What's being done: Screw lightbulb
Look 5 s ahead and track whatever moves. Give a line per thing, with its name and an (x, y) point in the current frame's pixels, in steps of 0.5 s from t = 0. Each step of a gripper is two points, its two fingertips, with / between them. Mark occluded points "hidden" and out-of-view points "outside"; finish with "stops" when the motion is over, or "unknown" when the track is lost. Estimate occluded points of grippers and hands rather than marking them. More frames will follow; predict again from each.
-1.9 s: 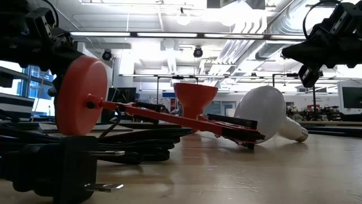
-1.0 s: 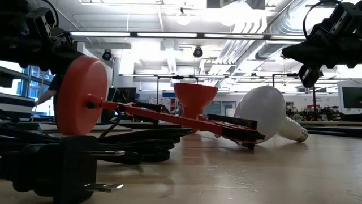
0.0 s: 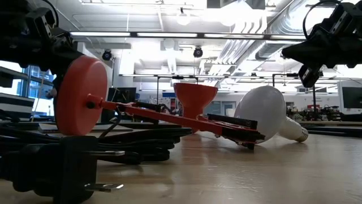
white light bulb: (267, 117) (267, 117) (267, 117) (267, 117) (267, 117) (267, 117) (267, 117) (267, 117) (267, 117) (267, 117) (260, 97)
robot's right gripper: (282, 53)/(282, 53) (282, 53)/(282, 53) (282, 53)/(282, 53) (282, 53)/(282, 53) (286, 24)/(286, 24) outside outside outside/(299, 28) (295, 94)/(273, 103) (298, 124)/(274, 124) (284, 139)/(269, 136)

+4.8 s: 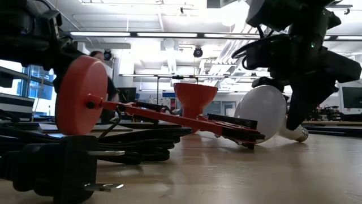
white light bulb: (267, 117) (249, 67) (231, 17) hidden (195, 0) (200, 23) (194, 50) (187, 59) (188, 63) (189, 68) (188, 72)
red desk lamp: (150, 107) (146, 107) (141, 107) stops
robot's left gripper: (99, 57)/(99, 57) (99, 22)/(99, 22) outside outside outside outside (129, 21)/(133, 15) (118, 25)/(120, 20) (114, 25)/(115, 20) stops
robot's right gripper: (288, 130)/(267, 128) (262, 107)/(255, 108) (232, 31)/(231, 36) outside/(209, 5) outside (187, 29)/(191, 38) (182, 61)/(187, 67) (176, 63)/(184, 71) (179, 70)/(189, 76) (180, 71)/(189, 76) (178, 75)/(188, 80)

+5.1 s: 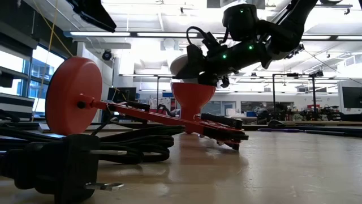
robot's left gripper: (114, 25)/(115, 21) (113, 26)/(114, 22) (112, 27)/(112, 23) (111, 27)/(112, 24) (111, 27)/(113, 24) (111, 27)/(113, 24) (124, 17)/(131, 6) (147, 45)/(149, 43) (153, 61)/(153, 61) (165, 68)/(165, 68) (171, 63)/(171, 63)
robot's right gripper: (177, 77)/(189, 82) (176, 85)/(193, 87) (179, 86)/(195, 86) (186, 85)/(199, 85) (193, 83)/(204, 83) (201, 71)/(212, 74) (199, 46)/(214, 69) (203, 49)/(205, 53) (194, 55)/(194, 55) (197, 62)/(197, 62) (199, 69)/(199, 69)

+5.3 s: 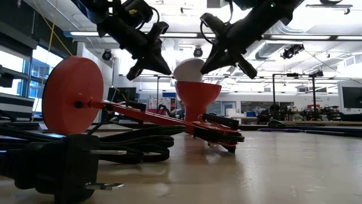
white light bulb: (190, 75) (195, 75) (195, 75) (195, 75) (198, 74) (216, 75) (218, 74) stops
robot's left gripper: (171, 66)/(171, 66) (173, 67)/(173, 67) (176, 73)/(176, 73) (199, 71)/(199, 71) (198, 75)/(198, 75) (199, 73)/(199, 73) (191, 63)/(191, 63) (169, 27)/(169, 27) (158, 11)/(158, 11) (185, 12)/(185, 12) (206, 46)/(206, 46)
robot's right gripper: (202, 73)/(202, 73) (202, 74)/(202, 74) (221, 67)/(221, 67) (216, 67)/(216, 67) (209, 67)/(209, 67) (208, 71)/(208, 71) (208, 39)/(208, 39) (227, 24)/(229, 30) (233, 43)/(243, 60) (233, 50)/(238, 71) (229, 58)/(234, 79)

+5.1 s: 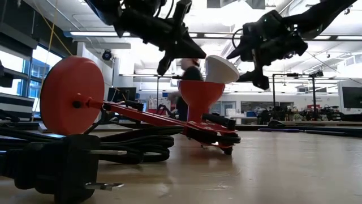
white light bulb: (219, 73) (216, 73) (214, 72) (213, 70) (212, 70) (208, 69) (210, 71) (211, 73) (204, 74) (207, 74) (208, 74)
robot's left gripper: (206, 47)/(206, 47) (205, 49)/(205, 49) (201, 55)/(202, 55) (198, 61)/(206, 46) (193, 67)/(203, 51) (190, 67)/(199, 53) (188, 71)/(198, 57) (185, 74)/(195, 60) (182, 75)/(191, 62) (171, 62)/(180, 50) (135, 77)/(140, 72)
robot's right gripper: (227, 59)/(231, 80) (222, 57)/(226, 80) (219, 54)/(222, 77) (219, 53)/(222, 76) (219, 53)/(221, 75) (218, 53)/(221, 75) (217, 46)/(218, 68) (211, 37)/(212, 58) (210, 33)/(210, 53) (218, 22)/(217, 43) (238, 61)/(239, 62)

